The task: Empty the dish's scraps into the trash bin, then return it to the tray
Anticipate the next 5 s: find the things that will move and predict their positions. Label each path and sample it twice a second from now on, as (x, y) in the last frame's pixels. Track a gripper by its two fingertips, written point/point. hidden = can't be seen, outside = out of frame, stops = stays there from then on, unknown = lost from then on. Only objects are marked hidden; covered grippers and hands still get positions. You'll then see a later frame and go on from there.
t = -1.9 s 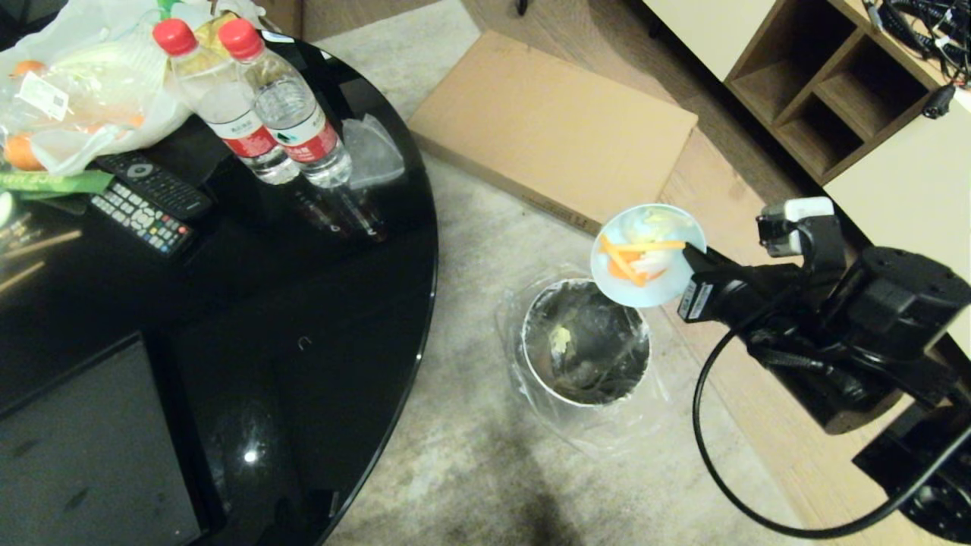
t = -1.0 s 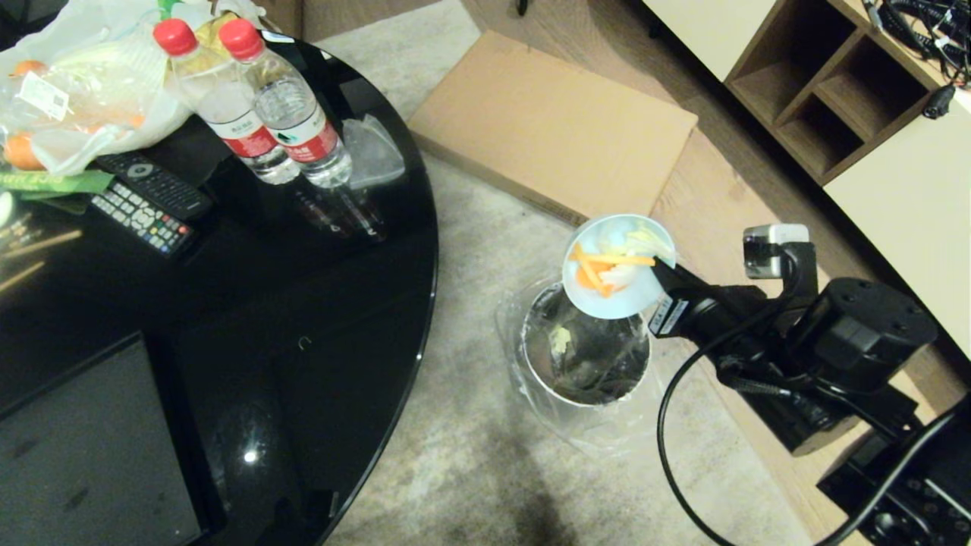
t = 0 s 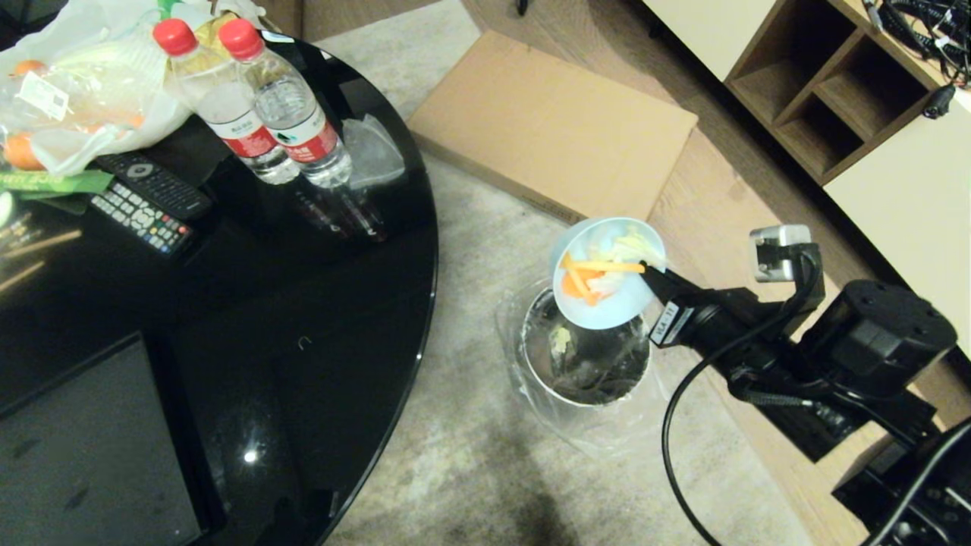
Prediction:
light blue bowl: (607, 273) (621, 300) (634, 326) (628, 321) (620, 301) (613, 266) (613, 268) (611, 274) (603, 293) stops
vegetable scraps: (602, 270) (615, 296) (628, 322) (621, 317) (614, 297) (610, 264) (611, 270) (610, 279) (604, 304) (604, 313) (601, 313)
robot's right gripper: (642, 267)/(644, 267) (654, 281)/(655, 281) (669, 306)/(670, 305) (656, 298)/(658, 297) (646, 271)/(647, 269) (639, 230)/(641, 229) (635, 245)/(637, 243) (641, 238)/(643, 236) (622, 255)/(623, 253) (627, 263)/(628, 262) (622, 264)/(623, 262)

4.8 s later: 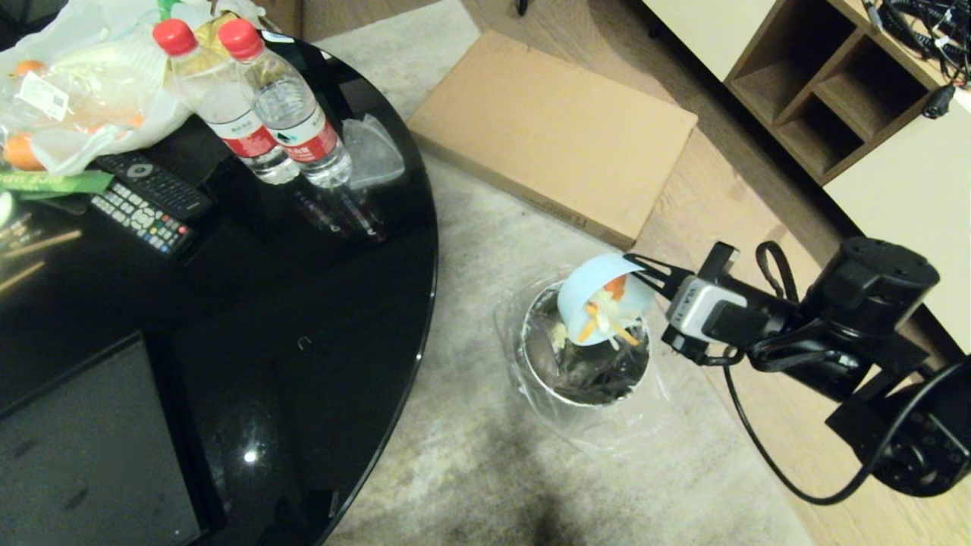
light blue bowl: (605, 299) (602, 285) (602, 259) (606, 263) (612, 254) (617, 238) (617, 215) (618, 210) (625, 205) (631, 192) (635, 181)
vegetable scraps: (607, 312) (593, 314) (586, 301) (586, 307) (589, 303) (593, 293) (595, 281) (593, 289) (573, 341) (564, 356) (564, 356)
robot's right gripper: (625, 260)/(626, 258) (621, 250)/(622, 248) (628, 219)/(629, 217) (635, 227)/(637, 225) (641, 230)/(643, 228) (647, 195)/(648, 194) (648, 177)/(650, 175) (650, 171)/(651, 169) (660, 162)/(661, 160) (667, 157)/(668, 154) (675, 123)/(677, 121)

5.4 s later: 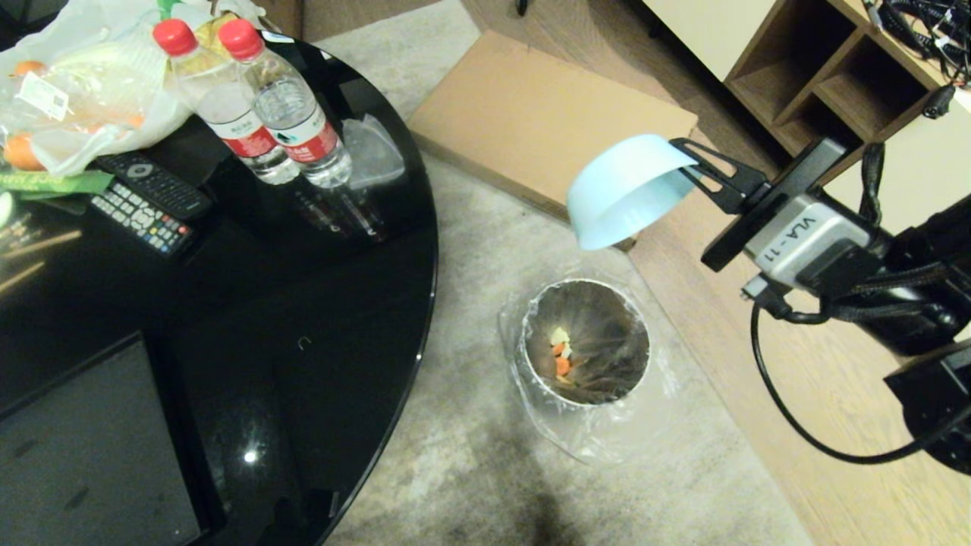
light blue bowl: (633, 191) (662, 248) (733, 299) (826, 349) (899, 461) (935, 535) (943, 544) stops
robot's right gripper: (669, 146)/(671, 144) (684, 212)/(686, 211) (760, 280)/(762, 280) (870, 339)/(873, 339) (955, 456)/(958, 456) outside outside stops

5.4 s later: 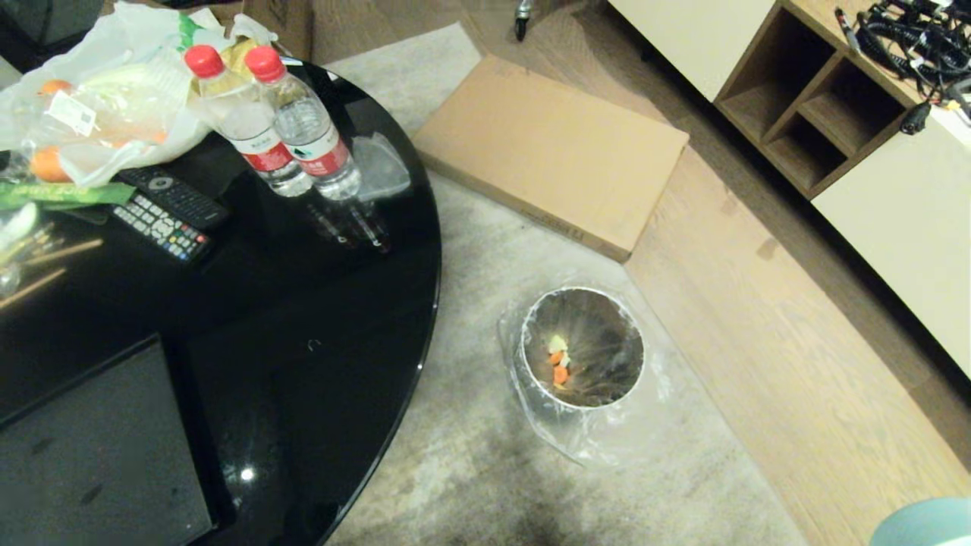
vegetable scraps: (560, 362) (556, 382) (554, 401) (552, 417) (551, 429) (551, 439) (551, 444) (551, 444) (551, 444) (565, 447) hidden

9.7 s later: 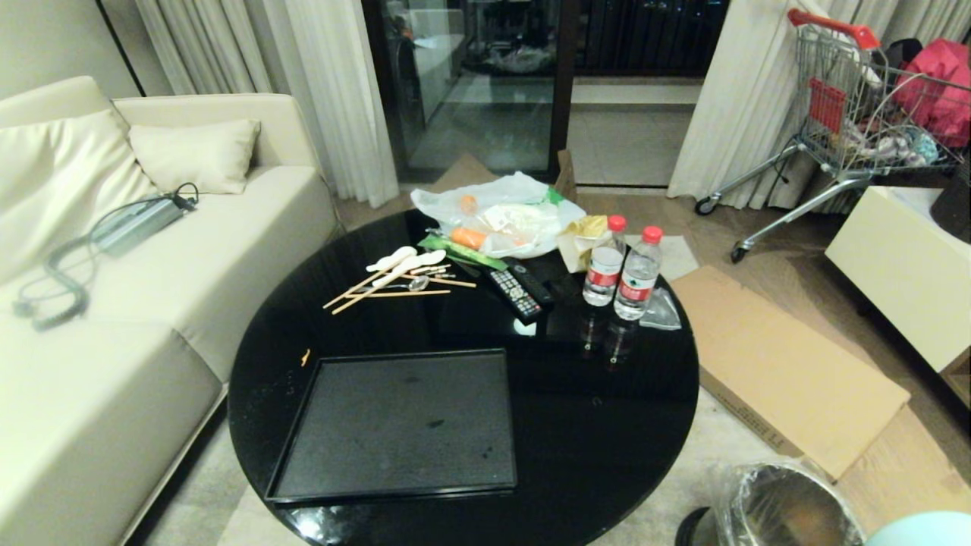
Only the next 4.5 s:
light blue bowl: (938, 544) (926, 544) (855, 540) (737, 486) (630, 398) (525, 394) (481, 425) (454, 430) (430, 411) (448, 408)
robot's right gripper: outside outside (885, 491)/(886, 489) (739, 423)/(740, 421) (645, 352)/(646, 351) (544, 359)/(545, 358) (521, 417)/(522, 417) (487, 415)/(488, 415) (467, 404)/(469, 404) (487, 403)/(488, 403)

